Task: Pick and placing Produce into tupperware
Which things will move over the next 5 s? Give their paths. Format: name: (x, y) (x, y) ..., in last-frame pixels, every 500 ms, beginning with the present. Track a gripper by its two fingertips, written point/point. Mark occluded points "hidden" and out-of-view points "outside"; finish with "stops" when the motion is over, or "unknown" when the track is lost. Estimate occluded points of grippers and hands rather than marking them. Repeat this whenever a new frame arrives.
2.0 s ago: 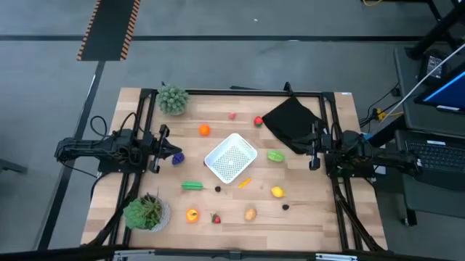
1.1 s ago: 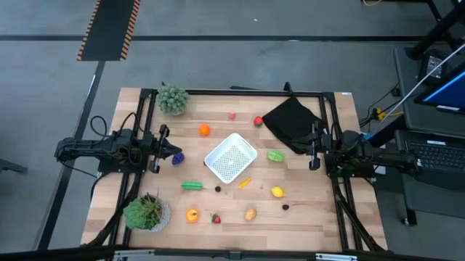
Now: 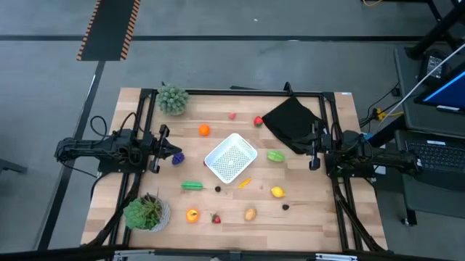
robot's left gripper: (182, 151)/(182, 151) (183, 142)/(183, 142) (184, 136)/(184, 136) (192, 132)/(192, 132) (198, 129)/(198, 129) (204, 128)/(204, 128) (205, 127)/(205, 127) (204, 126)/(204, 126) (204, 124)/(204, 124) (205, 125)/(205, 130) (205, 123)/(206, 133)
robot's right gripper: (292, 144)/(292, 141) (292, 143)/(292, 140) (290, 141)/(290, 138) (282, 134)/(283, 132) (275, 133)/(275, 130) (269, 132)/(269, 129) (268, 128)/(269, 126) (268, 128)/(269, 126) (268, 136)/(269, 125) (270, 141)/(270, 127) (278, 146)/(278, 131)

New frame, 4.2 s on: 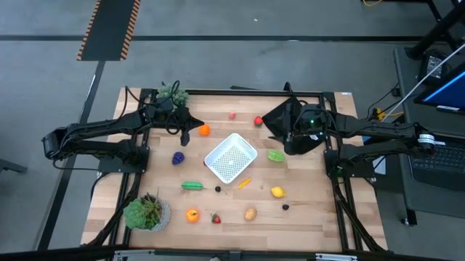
light green toy vegetable: (275, 156) (275, 156) (275, 156) (275, 156) (275, 156) (275, 156) hidden hidden hidden (268, 144) (265, 144)
robot's left gripper: (204, 124)/(204, 124) (206, 125)/(206, 133) stops
robot's right gripper: (269, 138)/(269, 124) (270, 142)/(271, 127) (279, 152)/(279, 137) (277, 161)/(278, 147) (275, 163)/(277, 150) (274, 165)/(277, 152) (275, 163)/(278, 151) (273, 162)/(276, 152) (273, 162)/(276, 152) (267, 155)/(269, 145) (265, 140)/(267, 130)

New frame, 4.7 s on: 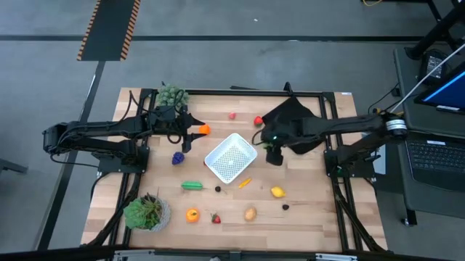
light green toy vegetable: (268, 144) (263, 144) (258, 144) (249, 145) (237, 145) (233, 145) (233, 148) (233, 150) stops
robot's left gripper: (205, 125)/(207, 134) (207, 124)/(208, 134) (210, 138)/(209, 149) (210, 142)/(208, 152) stops
robot's right gripper: (265, 148)/(267, 138) (261, 141)/(262, 131) (257, 151)/(255, 139) (248, 151)/(246, 140) (233, 151)/(231, 140) (233, 151)/(232, 141) (234, 154)/(233, 143) (233, 158)/(232, 149) (233, 158)/(232, 148) (232, 158)/(231, 147) (232, 150)/(231, 138)

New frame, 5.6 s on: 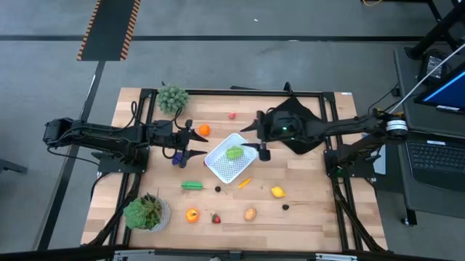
robot's left gripper: (209, 142)/(207, 152) (208, 133)/(209, 143) (206, 127)/(208, 137) (206, 125)/(208, 135) (202, 115)/(206, 123) (204, 117)/(208, 129) (202, 111)/(208, 124) (209, 112)/(212, 126) (204, 112)/(207, 127) (204, 120)/(206, 134) (203, 123)/(205, 136)
robot's right gripper: (242, 144)/(242, 131) (249, 138)/(250, 126) (249, 136)/(250, 125) (250, 138)/(251, 127) stops

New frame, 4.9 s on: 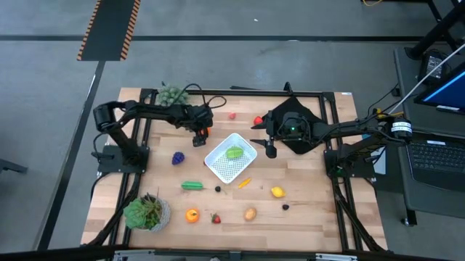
orange: (204, 130) (204, 130) (204, 130) (204, 128) (205, 125) (209, 125) (214, 136) (215, 144) (221, 149) (225, 151) (228, 151)
robot's left gripper: (202, 123)/(205, 136) (203, 123)/(206, 136) (204, 124)/(206, 135) (204, 124)/(206, 134) (205, 120)/(207, 129) (210, 121)/(211, 132) (217, 134)/(217, 145) (218, 141)/(217, 153) (224, 144)/(223, 156) (230, 147)/(229, 158) (230, 145)/(228, 157)
robot's right gripper: (251, 140)/(251, 129) (251, 140)/(251, 129) (251, 140)/(251, 129) (251, 140)/(251, 129) (251, 140)/(251, 129) (249, 138)/(250, 126) (250, 145)/(249, 133) (264, 146)/(263, 133) (266, 147)/(265, 135) stops

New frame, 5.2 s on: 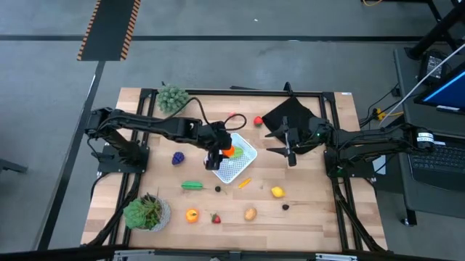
orange: (228, 151) (227, 156) (228, 159) stops
robot's left gripper: (230, 146)/(228, 157) (229, 152)/(227, 163) (229, 154)/(228, 164) (229, 154)/(227, 165) (231, 153)/(229, 165) (236, 148)/(233, 160) (226, 145)/(223, 158) (212, 136)/(211, 149) (208, 135)/(207, 148) stops
robot's right gripper: (266, 149)/(265, 137) (267, 149)/(265, 137) (267, 149)/(265, 137) (267, 149)/(265, 137) (267, 149)/(265, 137) (267, 149)/(265, 138) (267, 149)/(265, 138) (266, 148)/(266, 136) (273, 161)/(274, 149) (278, 181)/(280, 169) (279, 196)/(283, 185)

